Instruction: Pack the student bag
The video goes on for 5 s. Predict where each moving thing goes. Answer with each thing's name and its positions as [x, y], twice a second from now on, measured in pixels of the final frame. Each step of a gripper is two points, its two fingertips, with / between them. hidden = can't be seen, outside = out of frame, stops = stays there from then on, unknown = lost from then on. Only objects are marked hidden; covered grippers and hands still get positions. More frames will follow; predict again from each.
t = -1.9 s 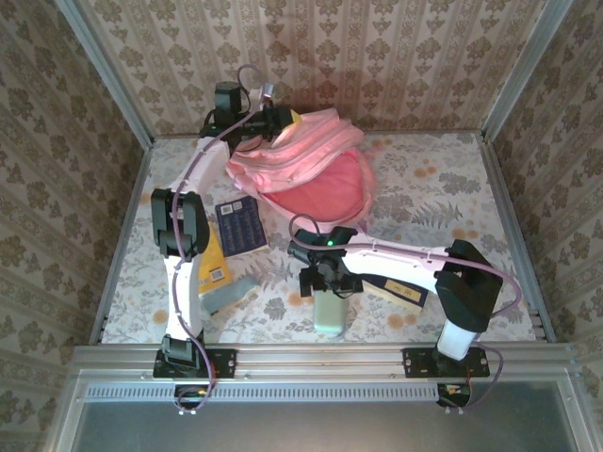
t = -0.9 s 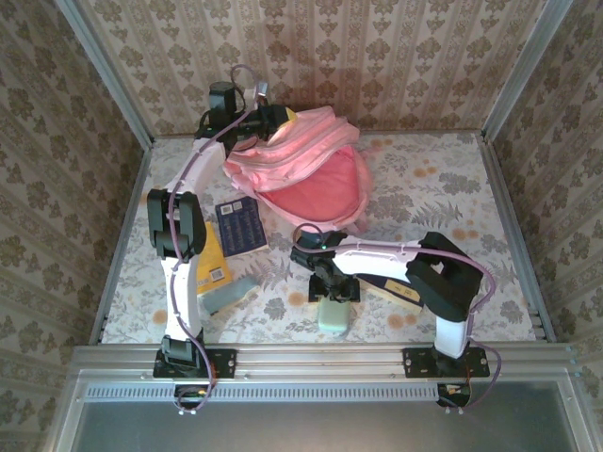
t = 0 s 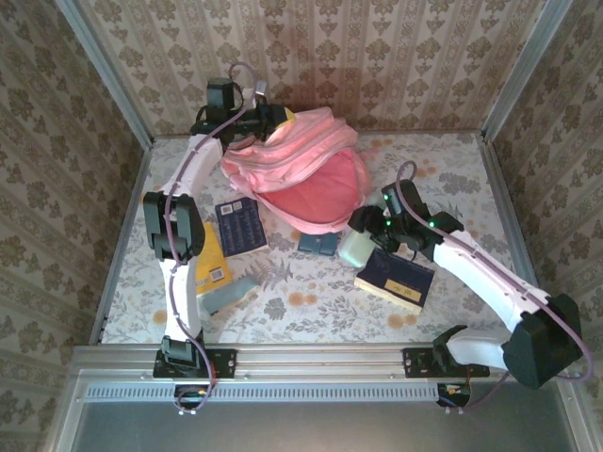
mint green case: [359, 243] [319, 184] [307, 158] hidden hidden hidden hidden hidden hidden hidden hidden
small blue wallet: [318, 241] [318, 241] [318, 241] [318, 241] [318, 241] [318, 241] [316, 245] [314, 251] [311, 257] stops
robot's left gripper: [293, 118]/[293, 117] [294, 116]/[294, 115] [288, 110]/[288, 110] [285, 108]/[285, 108] [290, 110]/[291, 110] [307, 129]/[307, 128] [301, 129]/[301, 128] [302, 138]/[307, 135] [273, 159]/[285, 152] [280, 251]/[289, 247] [288, 257]/[290, 256]
robot's right gripper: [352, 224]/[370, 236] [315, 165]/[327, 180] [310, 135]/[321, 153] [305, 145]/[323, 167] [325, 155]/[346, 167] [322, 217]/[346, 215] [298, 247]/[323, 236] [298, 242]/[325, 230] [298, 262]/[324, 249] [301, 259]/[325, 259] [306, 251]/[323, 257]

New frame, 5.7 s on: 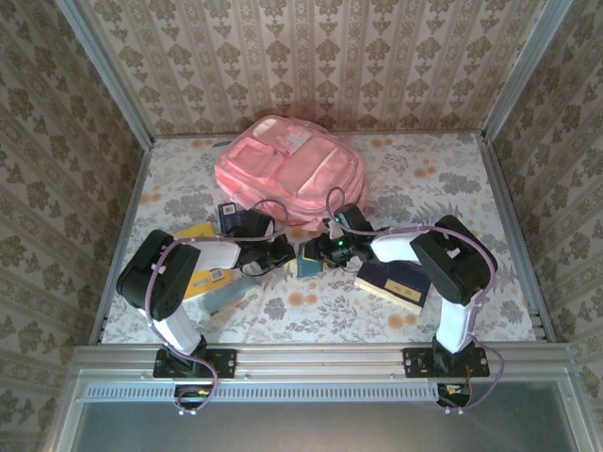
small blue wallet: [310, 259] [325, 249] [338, 250] [345, 252] [346, 253] [344, 254] [351, 245] [335, 202] [315, 180] [290, 179] [289, 180]
robot's left gripper: [295, 258]/[295, 258] [294, 218]/[305, 215] [302, 167]/[314, 164] [316, 171]/[326, 168] [317, 177]/[324, 175] [317, 182]/[317, 182] [307, 151]/[307, 151] [291, 123]/[291, 123] [291, 114]/[291, 113] [282, 109]/[282, 109] [285, 112]/[285, 112]
robot's right gripper: [303, 256]/[311, 260] [322, 249]/[325, 251] [334, 251]/[338, 252] [341, 254]/[344, 254] [341, 255]/[344, 256] [340, 256]/[343, 257] [347, 247]/[350, 248] [336, 206]/[339, 207] [306, 162]/[308, 165] [266, 166]/[285, 179] [305, 168]/[329, 179]

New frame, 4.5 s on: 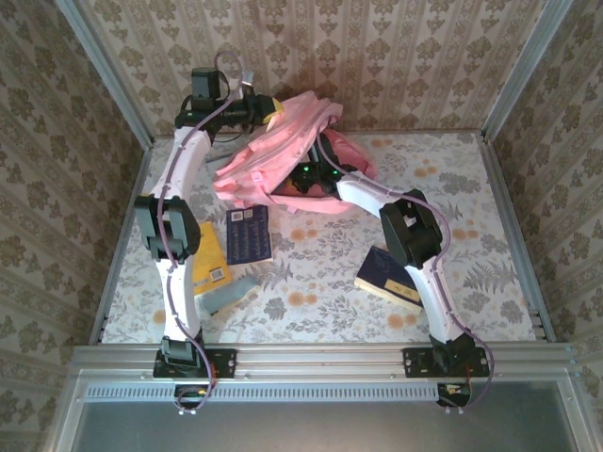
pink backpack: [294, 160] [293, 160] [296, 162] [305, 165] [322, 173] [326, 180] stops
grey-blue pencil case: [230, 295] [230, 295] [230, 295] [230, 295] [230, 295] [230, 295] [230, 295] [230, 295] [230, 294] [232, 295] [253, 279]
robot's left gripper: [282, 109]/[282, 109] [285, 112]/[285, 112] [305, 120]/[305, 120] [307, 119]/[307, 119] [340, 129]/[340, 128] [312, 162]/[322, 157] [213, 191]/[227, 182] [198, 227]/[213, 217] stops
robot's right gripper: [265, 166]/[285, 179] [305, 168]/[328, 179] [357, 181]/[383, 196] [370, 181]/[384, 191] [397, 208]/[406, 219] [407, 186]/[430, 206] [285, 238]/[307, 224] [231, 281]/[240, 263] [236, 304]/[244, 285] [241, 316]/[246, 290] [243, 308]/[245, 296]

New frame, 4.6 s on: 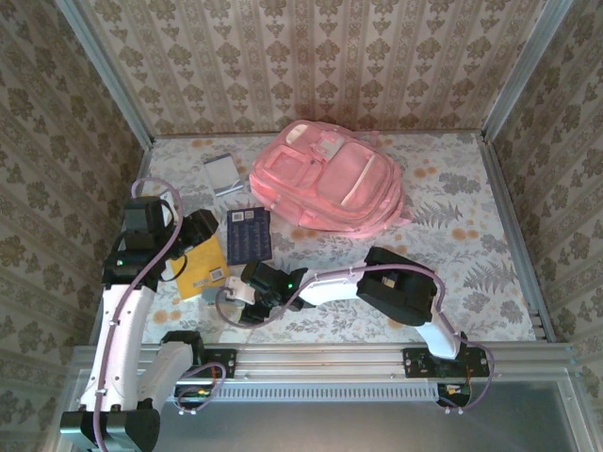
grey-blue pencil case: [232, 295] [258, 275] [284, 255] [351, 218] [401, 203] [417, 207] [420, 207] [416, 212] [416, 217] stops
robot's left gripper: [198, 228]/[213, 219] [199, 228]/[213, 219] [206, 220]/[220, 212] [272, 180]/[288, 177] [325, 171]/[339, 169] [349, 173]/[362, 171] [356, 184]/[368, 183] [361, 185]/[368, 184] [364, 188]/[372, 188] stops
robot's right gripper: [241, 315]/[246, 291] [245, 308]/[247, 295] [272, 282]/[280, 271] [344, 221]/[357, 220] [396, 215]/[409, 219] [406, 219]/[419, 223] [407, 221]/[419, 226] [404, 223]/[417, 228] [405, 228]/[417, 233] [404, 227]/[415, 232] [400, 228]/[412, 234]

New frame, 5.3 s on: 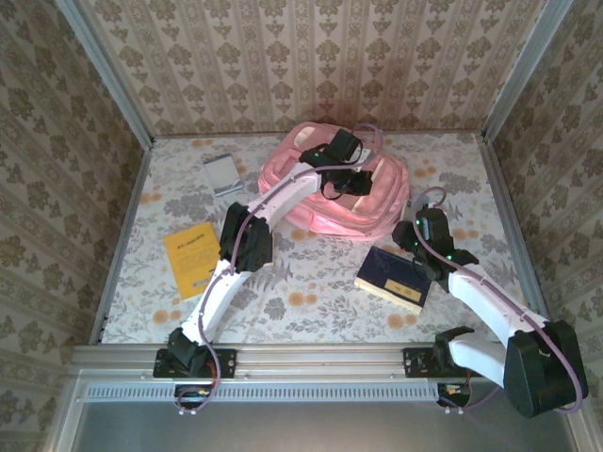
pink backpack: [334, 182] [338, 183] [334, 187] [329, 187] [324, 184] [322, 185] [322, 189] stops
grey-blue pencil case: [413, 218] [423, 209] [385, 200] hidden hidden hidden hidden hidden hidden hidden hidden
thin navy book with barcode: [249, 235] [251, 237] [251, 244] [250, 247] stops
robot's left gripper: [369, 191]/[369, 191] [352, 157]/[352, 157] [330, 148]/[330, 148] [327, 146]/[327, 146] [312, 139]/[313, 139] [312, 140]/[313, 140] [336, 169]/[336, 169] [325, 175]/[335, 174] [231, 223]/[250, 215] [209, 272]/[221, 255] [220, 265]/[230, 250]
robot's right gripper: [400, 228]/[412, 233] [410, 219]/[421, 225] [367, 208]/[376, 213] [331, 194]/[338, 200] [309, 179]/[324, 191] [330, 180]/[351, 187] [372, 200]/[397, 206] [374, 224]/[400, 228] [327, 269]/[351, 262] [259, 262]/[284, 257] [255, 257]/[275, 255]

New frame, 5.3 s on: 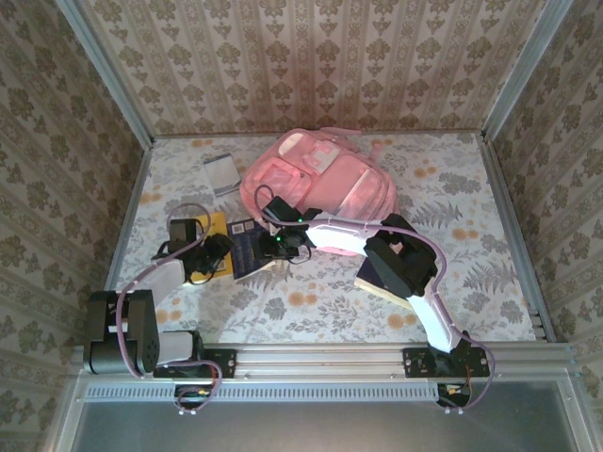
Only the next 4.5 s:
thin navy book with barcode: [250, 249] [250, 250] [256, 256] [263, 261] [262, 253] [274, 230] [289, 216] [299, 213] [305, 219] [309, 236]
robot's left gripper: [223, 257]/[231, 246] [220, 264]/[230, 251] [221, 267]/[235, 251] [244, 272]/[254, 259] [247, 257]/[247, 257] [249, 225]/[250, 225] [268, 219]/[269, 219] [274, 217]/[274, 217] [276, 224]/[280, 221] [294, 229]/[295, 228]
robot's right gripper: [257, 257]/[270, 257] [264, 257]/[267, 257] [273, 264]/[275, 265] [277, 271]/[278, 272] [277, 267]/[289, 274] [290, 243]/[318, 246] [316, 230]/[333, 236] [302, 215]/[304, 228] [309, 221]/[309, 222] [312, 243]/[312, 243]

